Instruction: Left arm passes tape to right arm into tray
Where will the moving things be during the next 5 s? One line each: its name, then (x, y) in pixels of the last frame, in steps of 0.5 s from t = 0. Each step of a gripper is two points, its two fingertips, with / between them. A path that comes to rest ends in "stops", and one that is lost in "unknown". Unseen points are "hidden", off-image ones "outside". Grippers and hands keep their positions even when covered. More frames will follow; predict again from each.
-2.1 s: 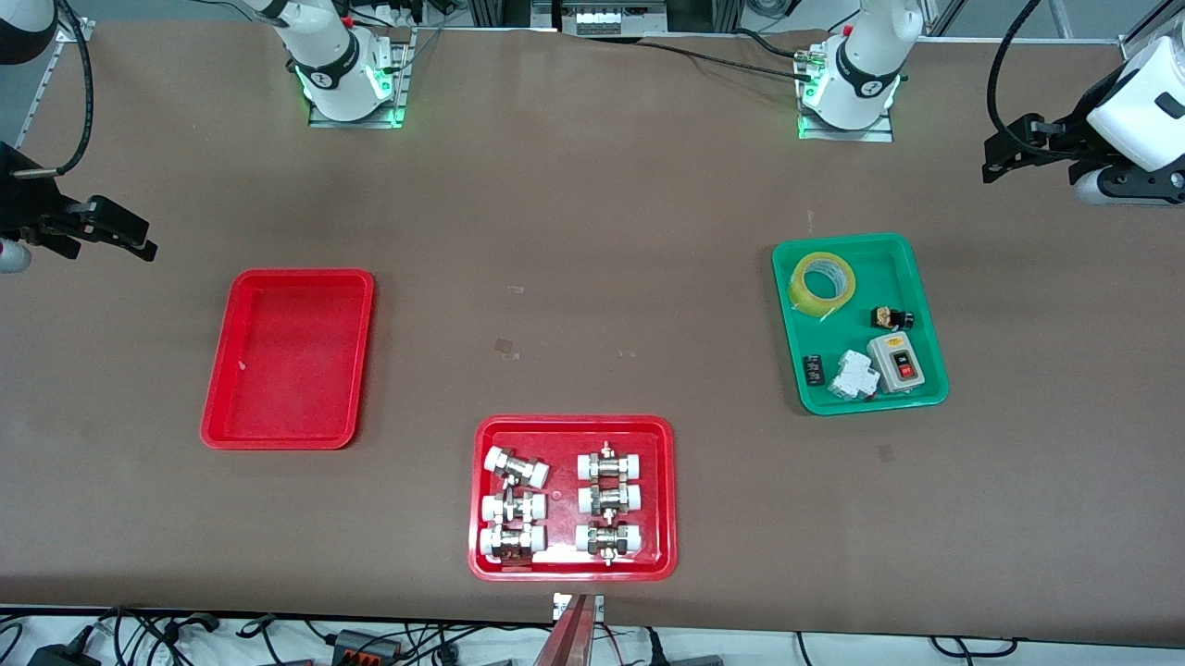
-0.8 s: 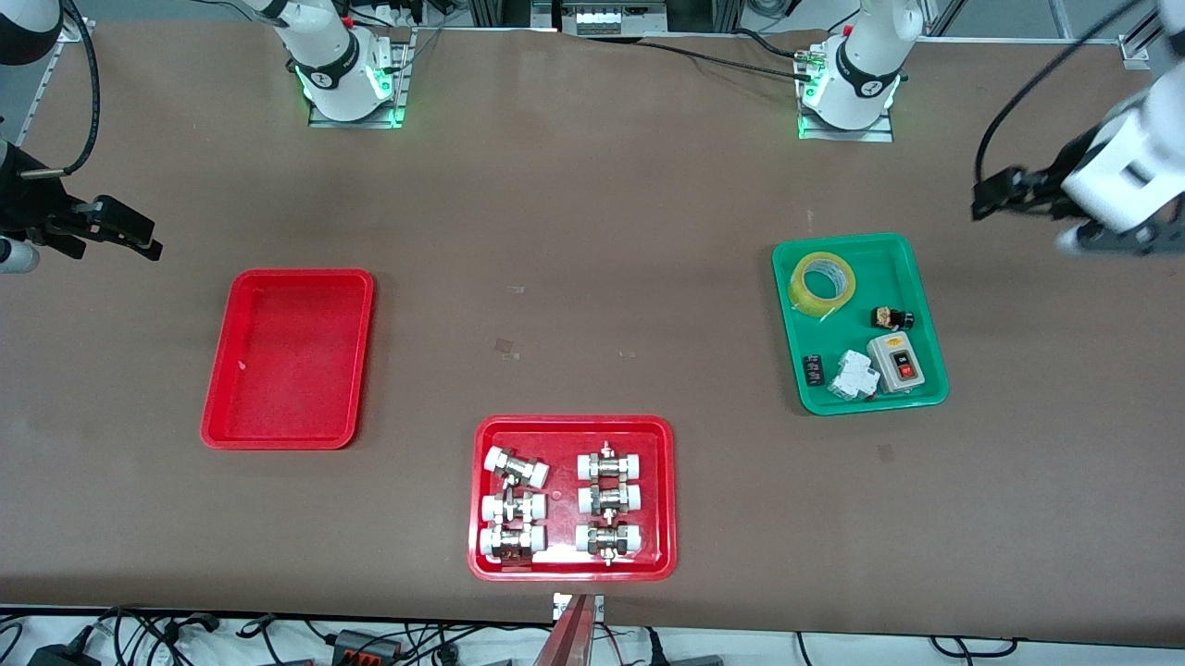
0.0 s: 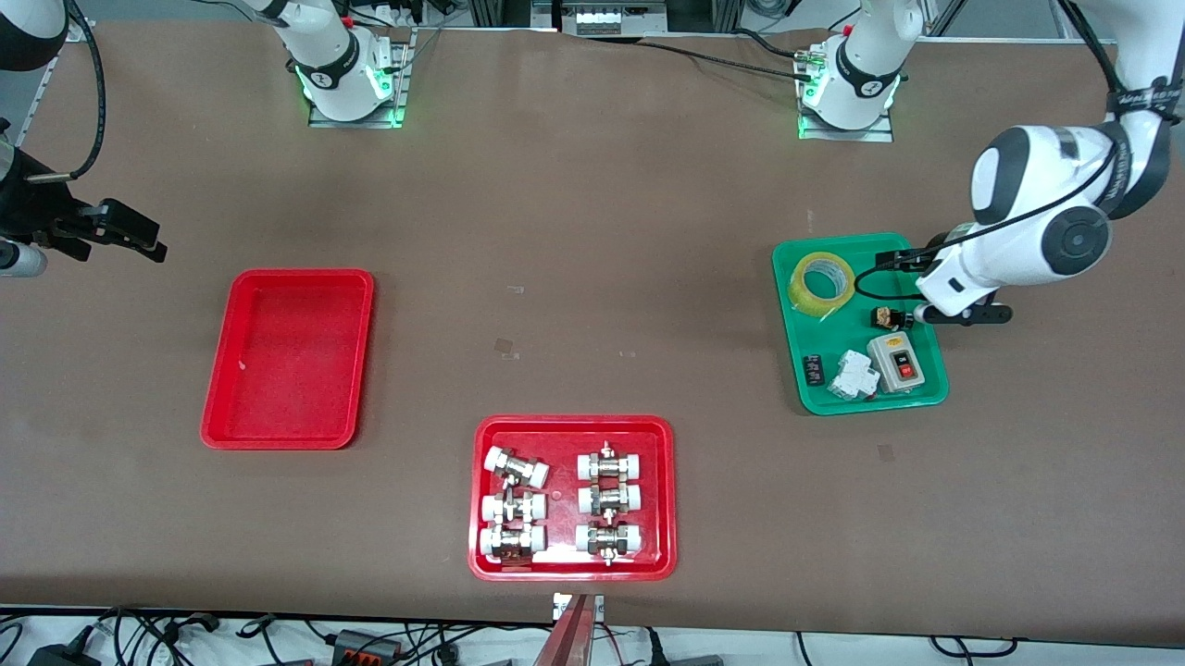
yellow tape roll: (822, 283) (822, 283) (822, 283) (822, 283) (835, 285) (858, 246) (837, 220) (738, 235) (609, 264) (564, 291) (548, 312)
robot's left gripper: (880, 264)/(932, 264) (832, 275)/(880, 274) (827, 281)/(873, 281) (829, 284)/(859, 283) (848, 285)/(858, 285) (901, 272)/(914, 275) (902, 203)/(914, 210) (779, 229)/(790, 233) (618, 257)/(628, 253) (559, 301)/(567, 296) (561, 302)/(570, 298)
robot's right gripper: (89, 254)/(160, 256) (90, 255)/(160, 257) (91, 256)/(161, 258) (91, 256)/(161, 258) (91, 256)/(161, 258) (98, 249)/(168, 250) (144, 263)/(211, 259) (298, 292)/(351, 276) (375, 299)/(418, 279) (430, 296)/(475, 267) (453, 316)/(497, 280)

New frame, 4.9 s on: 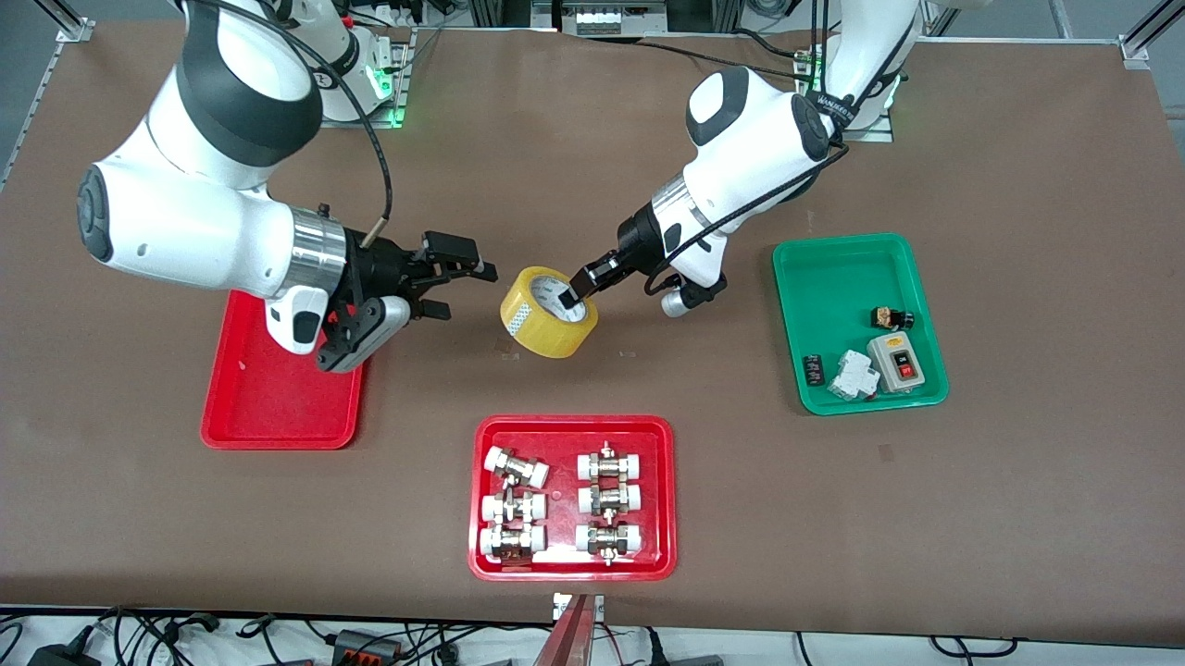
yellow tape roll: (548, 313) (545, 307) (548, 309) (550, 313) (551, 314) (552, 315) (555, 320) (553, 327) (496, 354) (338, 389) (286, 361)
robot's left gripper: (562, 302)/(570, 298) (559, 298)/(567, 295) (561, 301)/(570, 299) (565, 306)/(574, 304) (565, 306)/(574, 304) (566, 308)/(575, 305) (567, 316)/(585, 313) (598, 339)/(639, 334) (726, 301)/(769, 311) (801, 229)/(854, 244) (904, 223)/(975, 231)
robot's right gripper: (450, 311)/(494, 276) (474, 333)/(517, 295) (483, 342)/(527, 307) (500, 335)/(542, 298) (516, 328)/(556, 290) (523, 327)/(547, 304) (523, 327)/(547, 304) (523, 331)/(547, 309) (481, 360)/(504, 342) (294, 384)/(308, 382) (264, 357)/(270, 356)

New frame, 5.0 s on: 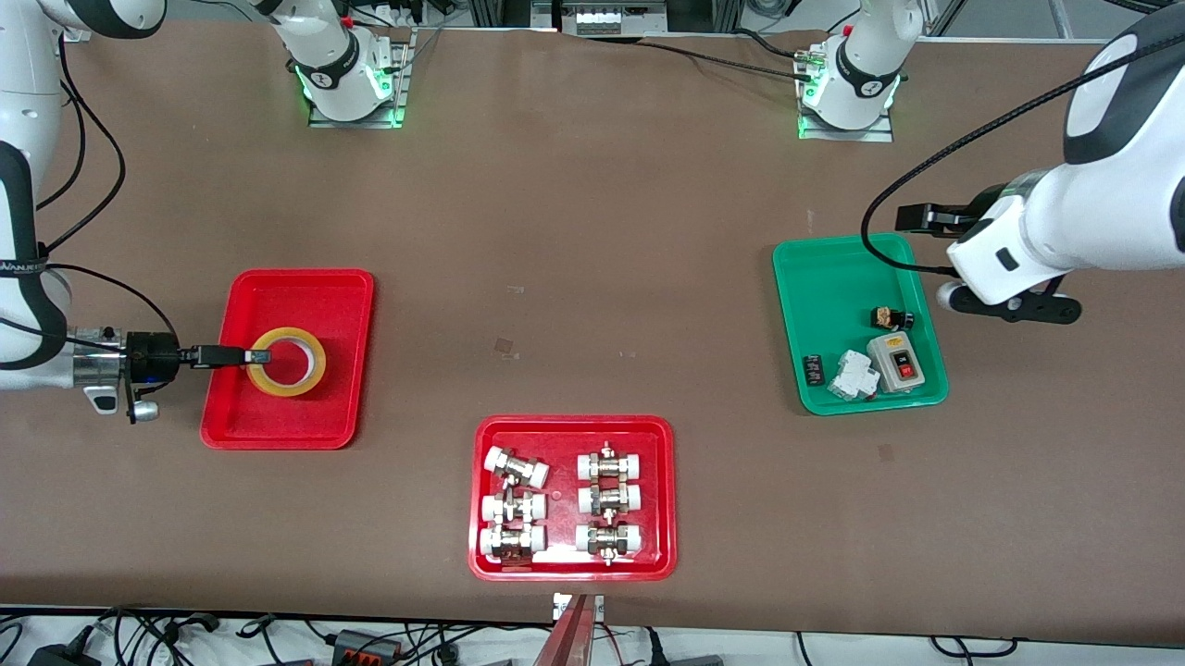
robot's left gripper: (904, 223)/(976, 231) (905, 215)/(980, 222) (910, 200)/(982, 204) (904, 201)/(976, 206) (873, 202)/(945, 198) (876, 204)/(947, 207) (942, 225)/(1014, 235) (954, 242)/(1031, 252) (978, 251)/(1059, 259) (957, 252)/(1035, 271) (958, 251)/(1035, 270)
robot's right gripper: (264, 357)/(270, 356) (278, 348)/(283, 345) (271, 347)/(281, 340) (251, 356)/(277, 342) (180, 374)/(234, 357) (150, 327)/(215, 323) (70, 307)/(143, 308) (50, 312)/(126, 315) (60, 276)/(136, 278) (81, 275)/(154, 276) (81, 263)/(154, 265)

